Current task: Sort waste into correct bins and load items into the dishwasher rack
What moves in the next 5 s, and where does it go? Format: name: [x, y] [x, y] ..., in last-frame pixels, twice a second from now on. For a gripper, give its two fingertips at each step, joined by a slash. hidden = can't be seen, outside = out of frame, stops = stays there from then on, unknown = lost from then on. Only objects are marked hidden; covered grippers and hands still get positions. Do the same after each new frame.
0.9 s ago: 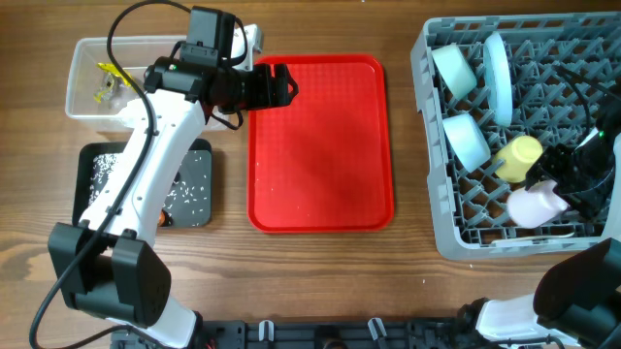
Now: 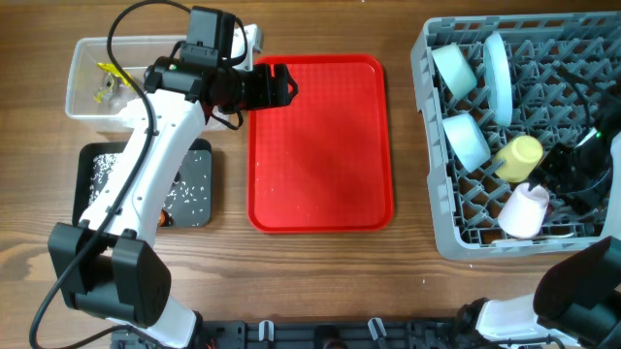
robot's left gripper: [257, 95]/[296, 89] [257, 95]/[296, 89] [255, 96]/[298, 89] [255, 96]/[298, 89] [255, 96]/[298, 90] [255, 96]/[298, 90] [255, 96]/[298, 90] [241, 70]/[288, 69] [163, 147]/[215, 152] [156, 172]/[211, 179] [165, 183]/[216, 186]
robot's right gripper: [531, 190]/[557, 209] [529, 205]/[546, 218] [486, 100]/[537, 116] [467, 54]/[525, 65] [436, 123]/[494, 106] [436, 177]/[486, 173] stops

